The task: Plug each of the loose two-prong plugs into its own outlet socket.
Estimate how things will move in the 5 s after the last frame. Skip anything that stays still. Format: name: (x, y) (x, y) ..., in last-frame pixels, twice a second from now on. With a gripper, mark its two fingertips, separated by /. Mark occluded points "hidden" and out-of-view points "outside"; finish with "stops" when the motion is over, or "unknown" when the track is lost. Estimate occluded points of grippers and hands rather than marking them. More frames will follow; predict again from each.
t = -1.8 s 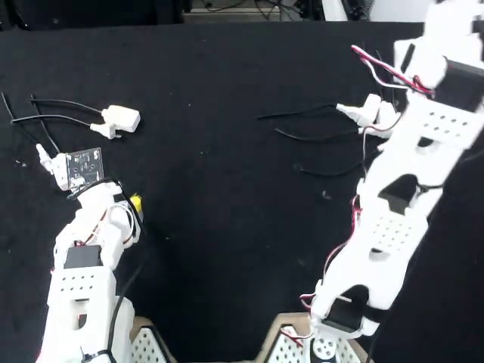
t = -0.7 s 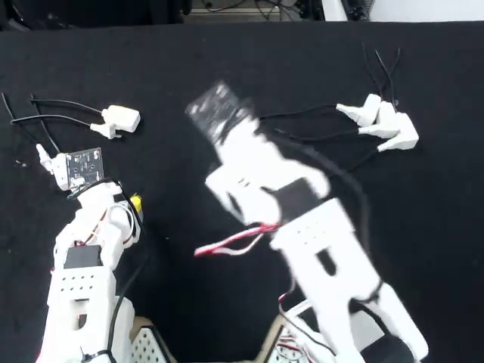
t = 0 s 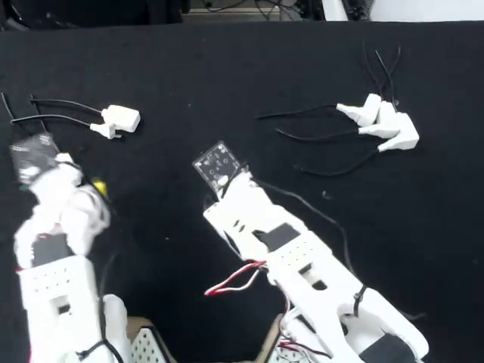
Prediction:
white outlet socket with black cord: (64, 172) (64, 172) (64, 173) (65, 174) (63, 175) (82, 182) (101, 190) (132, 212) (157, 231) (160, 233) (162, 234)
left gripper: (85, 186)/(100, 182) (54, 165)/(76, 155) (53, 168)/(77, 157) (52, 172)/(77, 159) (51, 173)/(72, 163) (70, 178)/(92, 170) (90, 182)/(112, 176) (123, 203)/(146, 203) (150, 224)/(172, 229) stops
right gripper: (209, 200)/(219, 192) (209, 200)/(219, 192) (209, 200)/(219, 192) (209, 200)/(219, 192) (209, 200)/(219, 192) (209, 200)/(219, 192) (209, 200)/(219, 192) (231, 191)/(242, 184) (255, 180)/(267, 175) (261, 176)/(273, 173) (264, 174)/(277, 171)

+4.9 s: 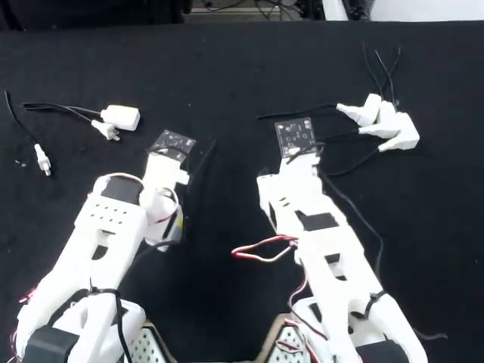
white outlet socket with black cord: (162, 234) (163, 236) (165, 239) (166, 240) (166, 240) (166, 240) (166, 240) (166, 240) (169, 241) (176, 240) (185, 238)
left gripper: (154, 226)/(178, 231) (146, 224)/(166, 229) (139, 222)/(154, 226) (136, 221)/(153, 225) (136, 221)/(159, 226) (136, 221)/(152, 225) (136, 221)/(158, 226) (125, 218)/(141, 221) (137, 228)/(154, 232) (147, 221)/(164, 224) (154, 208)/(170, 211)
right gripper: (265, 174)/(277, 171) (263, 174)/(276, 171) (262, 175)/(274, 172) (262, 175)/(274, 172) (261, 175)/(273, 172) (261, 175)/(273, 172) (261, 175)/(273, 172) (261, 175)/(273, 172) (261, 175)/(273, 172) (268, 171)/(280, 169) (277, 167)/(289, 165)

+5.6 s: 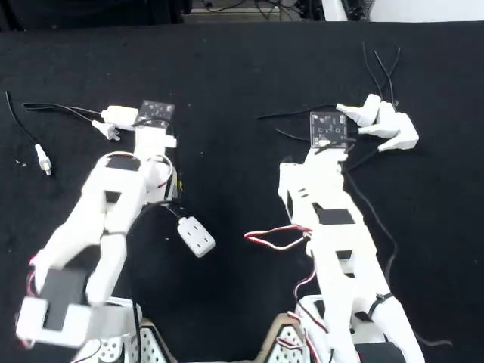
white outlet socket with black cord: (196, 236) (192, 247) (190, 252) (203, 237) (216, 223) (218, 219) stops
left gripper: (163, 194)/(178, 194) (141, 204)/(168, 202) (144, 239)/(169, 242) (177, 245)/(196, 251) (189, 226)/(208, 231) (175, 217)/(194, 221) (157, 213)/(173, 216) (142, 200)/(159, 200) (78, 186)/(96, 180) (33, 166)/(49, 158) (34, 164)/(51, 156)
right gripper: (287, 163)/(299, 161) (285, 163)/(297, 162) (284, 163)/(296, 162) (284, 163)/(296, 162) (284, 163)/(296, 162) (284, 163)/(296, 162) (284, 163)/(296, 162) (284, 163)/(296, 162) (278, 164)/(290, 162) stops

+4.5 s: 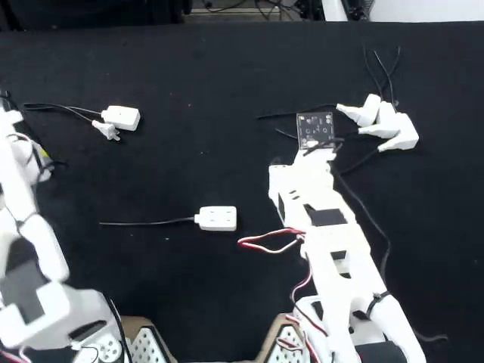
white two-prong plug with black cord: hidden hidden hidden (47, 158) (57, 159) (67, 169) (146, 207) (211, 241) (221, 257) stops
left gripper: (33, 166)/(49, 158) (34, 164)/(51, 156) (35, 162)/(52, 153) (39, 159)/(56, 151) (51, 157)/(65, 152) (62, 162)/(76, 159) (142, 199)/(156, 203) (210, 231)/(225, 241) (207, 230)/(230, 238) (152, 197)/(173, 200) (131, 199)/(150, 197)
right gripper: (278, 164)/(290, 162) (278, 164)/(290, 162) (278, 164)/(290, 162) (278, 164)/(290, 162) (278, 164)/(290, 162) (280, 163)/(292, 161) (293, 160)/(305, 159) (303, 157)/(315, 157) (303, 157)/(315, 157) (298, 165)/(309, 164) (275, 200)/(278, 192)

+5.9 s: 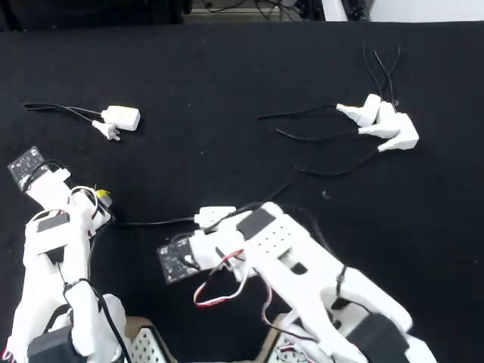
white outlet socket with black cord: (217, 219) (210, 215) stops
white two-prong plug with black cord: (219, 257) (219, 257) (219, 257) (219, 257) (215, 256) (217, 227) (220, 192) (208, 187) (194, 188) (194, 188) (189, 194)
left gripper: (93, 203)/(107, 193) (93, 203)/(107, 193) (93, 203)/(107, 193) (93, 203)/(107, 193) (93, 203)/(107, 193) (105, 201)/(121, 193) (120, 200)/(138, 194) (123, 190)/(149, 183) (122, 180)/(158, 173) (139, 181)/(175, 180) (147, 180)/(182, 181)
right gripper: (231, 263)/(222, 243) (227, 263)/(217, 240) (228, 263)/(219, 245) (227, 261)/(219, 248) (221, 261)/(216, 248) (220, 234)/(221, 221) (220, 200)/(228, 188) (207, 195)/(216, 183) (194, 196)/(203, 185) (194, 196)/(203, 185) (189, 202)/(198, 191)

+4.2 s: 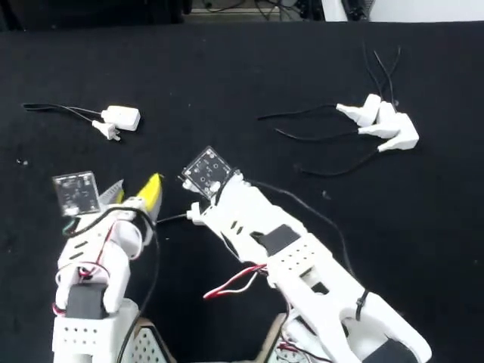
white two-prong plug with black cord: (194, 188) (194, 188) (185, 199) (190, 197) (193, 198) (192, 196) (192, 194) (192, 193) (198, 196) (220, 201) hidden
left gripper: (123, 180)/(159, 174) (150, 182)/(186, 184) (144, 178)/(178, 180) (144, 180)/(179, 181) (144, 179)/(179, 180) (144, 178)/(178, 179) (144, 178)/(178, 179) (144, 180)/(179, 181) (138, 182)/(173, 181) (127, 193)/(162, 191) (111, 199)/(146, 194)
right gripper: (194, 196)/(203, 185) (194, 196)/(203, 185) (185, 206)/(194, 195) (189, 205)/(198, 194) (192, 206)/(201, 194) (192, 204)/(201, 192) (192, 203)/(201, 191) (191, 201)/(201, 189) (197, 203)/(206, 191) (220, 208)/(226, 195) (229, 211)/(231, 195)

